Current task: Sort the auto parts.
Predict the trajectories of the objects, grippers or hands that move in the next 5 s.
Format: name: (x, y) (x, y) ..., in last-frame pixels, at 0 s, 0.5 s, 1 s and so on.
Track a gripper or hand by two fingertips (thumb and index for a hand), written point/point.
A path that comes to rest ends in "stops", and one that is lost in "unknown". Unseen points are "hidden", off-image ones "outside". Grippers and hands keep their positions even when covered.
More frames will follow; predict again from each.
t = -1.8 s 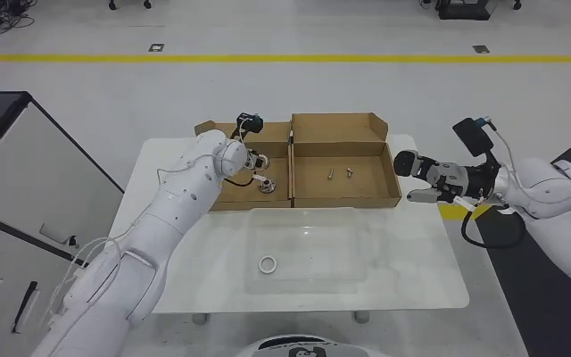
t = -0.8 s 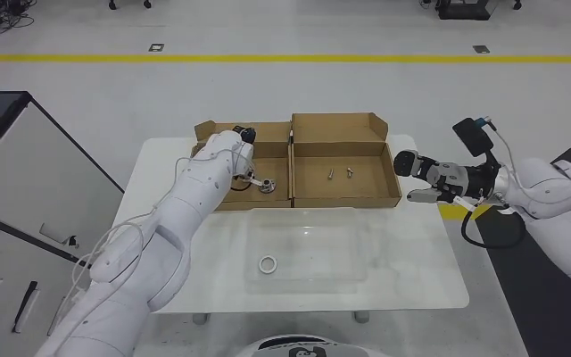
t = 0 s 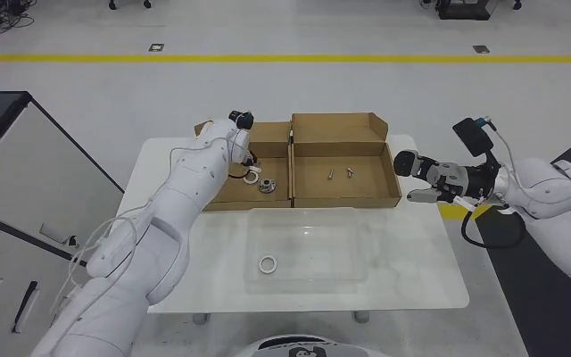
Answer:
robot's left gripper: (219, 152)/(260, 164) (237, 142)/(272, 169) (238, 152)/(272, 185) (269, 175)/(293, 221) (281, 206)/(285, 262) (275, 217)/(273, 272) (276, 227)/(275, 276) (273, 231)/(275, 274) (268, 234)/(270, 267) (265, 233)/(268, 266) (274, 238)/(276, 267)

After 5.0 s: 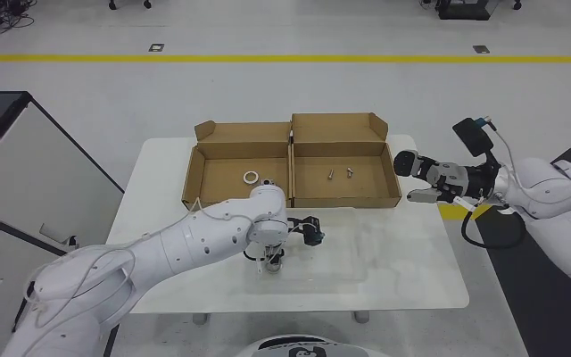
silver metal ring: (273, 264) (281, 264) (281, 264) (283, 258) (287, 252) (294, 228) (286, 196) (274, 181) (248, 159) (222, 139) (214, 140)
robot's left gripper: (274, 238)/(276, 267) (281, 239)/(282, 264) (279, 243)/(280, 265) (281, 254)/(281, 255) (290, 241)/(290, 241) (301, 220)/(301, 220) (290, 186)/(290, 186) (278, 170)/(277, 170) (267, 144)/(267, 144) (186, 113)/(185, 113) (193, 114)/(192, 115)

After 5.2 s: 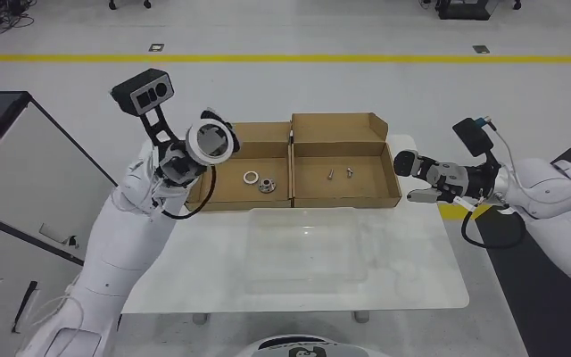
silver metal ring: (211, 141) (171, 133) (217, 144) (198, 136) (186, 131) (221, 115) (264, 95) (269, 104) (265, 119) (261, 135) (247, 149)
robot's left gripper: (227, 127)/(227, 127) (194, 117)/(193, 117) (233, 128)/(233, 128) (207, 118)/(206, 119) (206, 116)/(205, 117) (259, 97)/(258, 97) (271, 83)/(272, 83) (273, 96)/(274, 96) (263, 112)/(263, 113) (256, 130)/(256, 131) (240, 156)/(241, 156)

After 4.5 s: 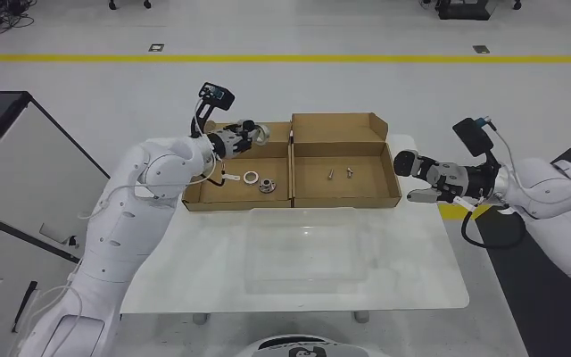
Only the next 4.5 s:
silver metal ring: (261, 135) (247, 149) (232, 163) (222, 174) (221, 179) (224, 181) stops
robot's left gripper: (256, 130)/(256, 131) (240, 156)/(241, 156) (227, 169)/(227, 169) (213, 174)/(214, 174) (215, 183)/(217, 183) (200, 158)/(240, 167) (233, 136)/(271, 150) (234, 145)/(257, 178) stops

